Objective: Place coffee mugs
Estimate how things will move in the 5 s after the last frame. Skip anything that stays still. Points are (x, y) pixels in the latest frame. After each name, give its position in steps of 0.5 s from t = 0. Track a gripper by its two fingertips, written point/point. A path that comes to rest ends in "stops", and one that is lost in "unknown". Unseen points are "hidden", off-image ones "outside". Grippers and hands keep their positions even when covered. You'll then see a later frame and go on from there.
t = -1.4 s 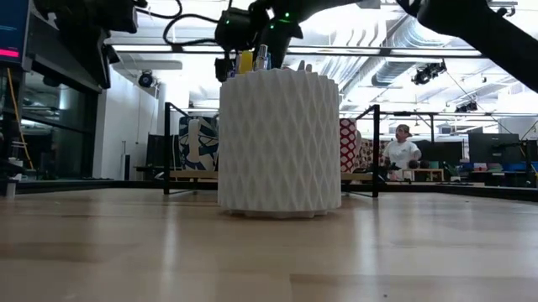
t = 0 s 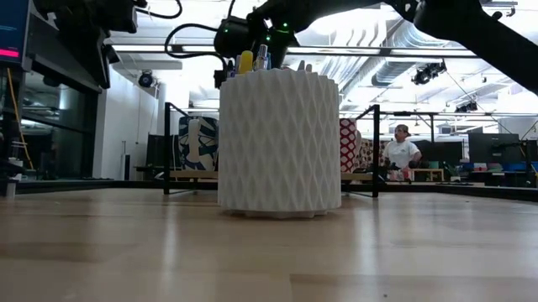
robot's right gripper: (242, 142)/(243, 141) (238, 119)/(239, 118) (283, 81)/(283, 83) (356, 84)/(353, 86) (390, 99)/(384, 103) (409, 72)/(402, 77) (428, 76)/(420, 80) (441, 65)/(433, 69) (448, 58)/(439, 63) stops

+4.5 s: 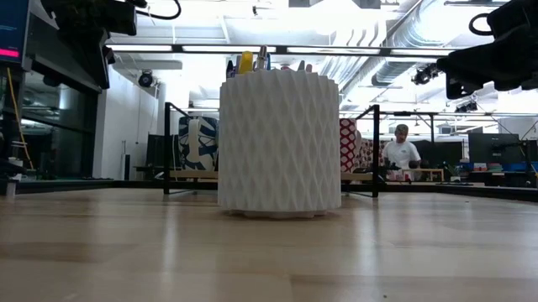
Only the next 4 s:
robot's left gripper: (104, 72)/(102, 68) (107, 72)/(103, 70) outside outside (109, 2)/outside (111, 23)/(99, 16) stops

